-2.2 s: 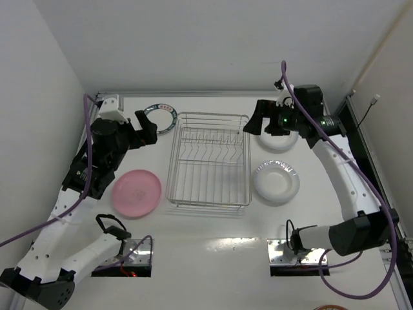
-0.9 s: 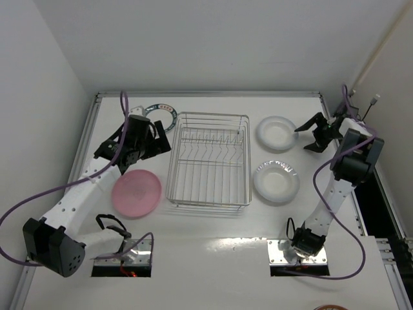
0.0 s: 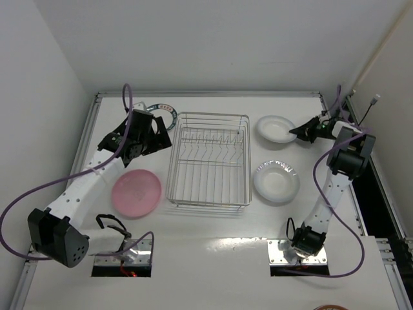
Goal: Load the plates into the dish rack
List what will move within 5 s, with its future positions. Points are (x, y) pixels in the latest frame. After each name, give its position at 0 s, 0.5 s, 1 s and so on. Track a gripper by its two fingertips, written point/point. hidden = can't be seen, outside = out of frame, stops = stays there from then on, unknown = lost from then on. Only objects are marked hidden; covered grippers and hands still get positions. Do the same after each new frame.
plain white deep plate: (277, 129) (293, 107) (260, 111) (247, 133) (242, 140) (240, 142) (236, 144) (233, 146) (234, 145) (239, 143) (240, 142)
robot's left gripper: (146, 150)/(168, 142) (150, 146)/(172, 139) (154, 149)/(177, 144) (151, 150)/(175, 145) (146, 151)/(171, 146) (145, 151)/(170, 146) stops
robot's right gripper: (290, 133)/(290, 133) (306, 112)/(306, 112) (264, 114)/(265, 114) (258, 125)/(258, 125) (247, 127)/(248, 127) (243, 129)/(244, 129) (231, 135)/(236, 134) (223, 138)/(233, 136) (225, 138)/(235, 136) (241, 129)/(253, 128) (238, 116)/(263, 117)

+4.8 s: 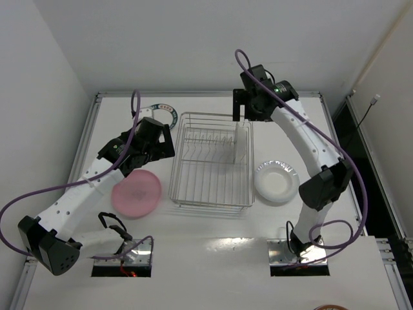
white fluted-rim plate: (276, 181) (276, 181) (276, 181) (277, 176) (284, 164) (322, 148) (328, 170) (319, 174) (324, 169) (321, 168) (317, 159)
robot's right gripper: (239, 119)/(264, 119) (261, 132)/(285, 138) (293, 178)/(310, 195) (283, 190)/(290, 200) (300, 162)/(301, 163) (302, 124)/(302, 124) (300, 143)/(300, 143) (311, 170)/(323, 190) (325, 184)/(337, 204) (322, 177)/(333, 191) (325, 171)/(327, 174)

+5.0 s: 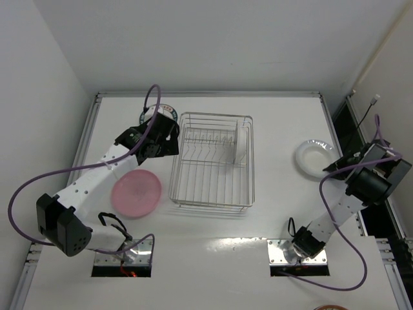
white fluted-rim plate: (317, 159) (303, 151) (292, 143) (298, 103) (230, 119) (226, 130) (224, 133) (225, 130) (221, 130) (218, 128) (235, 112)
robot's left gripper: (146, 151)/(171, 149) (149, 152)/(174, 150) (147, 152)/(172, 149) (147, 153)/(173, 150) (146, 154)/(171, 151) (141, 160)/(167, 158) (141, 161)/(167, 159) (142, 163)/(167, 161) (146, 169)/(171, 169) (163, 171)/(186, 179) (181, 171)/(181, 171)
robot's right gripper: (325, 171)/(327, 174) (313, 155)/(313, 156) (301, 154)/(301, 155) (310, 102)/(311, 102) (242, 118)/(243, 118) (235, 126)/(236, 126) (231, 128)/(232, 128) (233, 127)/(234, 127) (230, 128)/(231, 128) (226, 125)/(227, 125) (252, 108)/(253, 108)

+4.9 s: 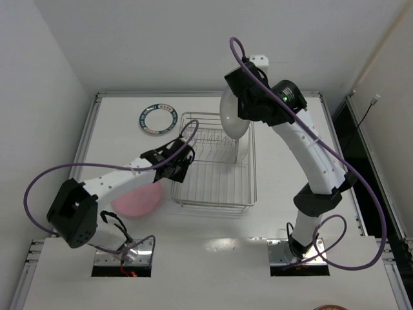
plain white deep plate: (241, 142) (245, 141) (249, 141) stops
white fluted-rim plate: (235, 110) (237, 120) (238, 129) (237, 139) (234, 140) (231, 140) stops
plate with green patterned rim: (159, 119) (159, 119) (159, 119) (159, 119) (159, 119) (159, 119) (159, 119) (159, 119) (159, 119) (158, 120) (148, 129)
wire dish rack: (215, 161) (221, 161) (227, 161) stops
robot's left gripper: (177, 174)/(182, 176) (190, 164)/(190, 164) (194, 178)/(194, 178) (195, 179)/(195, 179) (195, 179)/(195, 179) (192, 178)/(193, 178) (170, 163)/(192, 159) (143, 120)/(166, 114) (159, 127)/(178, 123) (162, 130)/(180, 126) (167, 128)/(167, 128)
robot's right gripper: (248, 109)/(249, 109) (261, 106)/(262, 106) (249, 118)/(250, 118) (241, 132)/(242, 131) (236, 138)/(237, 138) (230, 145)/(239, 145) (227, 136)/(248, 134) (224, 131)/(246, 129) (221, 149)/(241, 144) stops

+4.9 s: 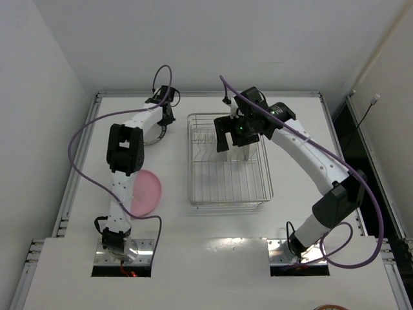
plate with green patterned rim: (148, 129) (149, 129) (149, 129) (149, 128) (148, 127) (146, 125) (149, 105) (185, 96) (205, 136) (214, 140) (213, 144)
robot's left gripper: (167, 124)/(167, 124) (160, 134)/(160, 134) (149, 135)/(164, 134) (157, 134)/(171, 139) (161, 128)/(165, 130) (158, 124)/(158, 124) (154, 93)/(154, 93) (180, 84)/(180, 84) (200, 122)/(200, 122) (212, 124)/(212, 124) (211, 130)/(211, 130)
robot's right gripper: (219, 149)/(237, 145) (220, 148)/(239, 143) (220, 149)/(239, 145) (222, 153)/(240, 149) (223, 154)/(242, 150) (226, 155)/(246, 151) (229, 161)/(249, 156) (236, 156)/(257, 154) (238, 155)/(259, 154) (240, 154)/(261, 153) (242, 154)/(263, 154)

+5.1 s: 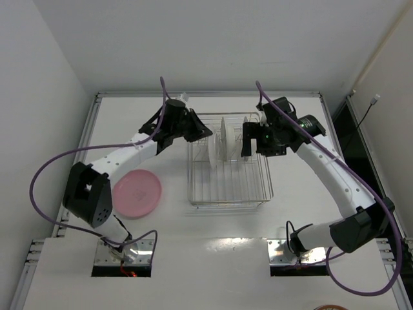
pink plate: (136, 193) (136, 193) (136, 193) (136, 193) (136, 193) (136, 193) (138, 183) (142, 118) (190, 99) (206, 128) (205, 142)
robot's left gripper: (213, 132)/(213, 132) (219, 120)/(231, 114) (220, 109)/(236, 103) (144, 113)/(169, 106) (144, 177)/(167, 173) (153, 191)/(170, 189) (165, 180)/(165, 180) (158, 103)/(158, 103) (191, 86)/(191, 86) (207, 114)/(207, 114) (210, 131)/(210, 131)
robot's right gripper: (243, 154)/(263, 154) (244, 157)/(264, 157) (242, 154)/(263, 155) (238, 154)/(257, 155) (234, 155)/(253, 156) (234, 156)/(253, 157) (234, 155)/(253, 157) (234, 155)/(252, 157) (236, 155)/(255, 156) (239, 156)/(257, 158) (239, 156)/(258, 158)

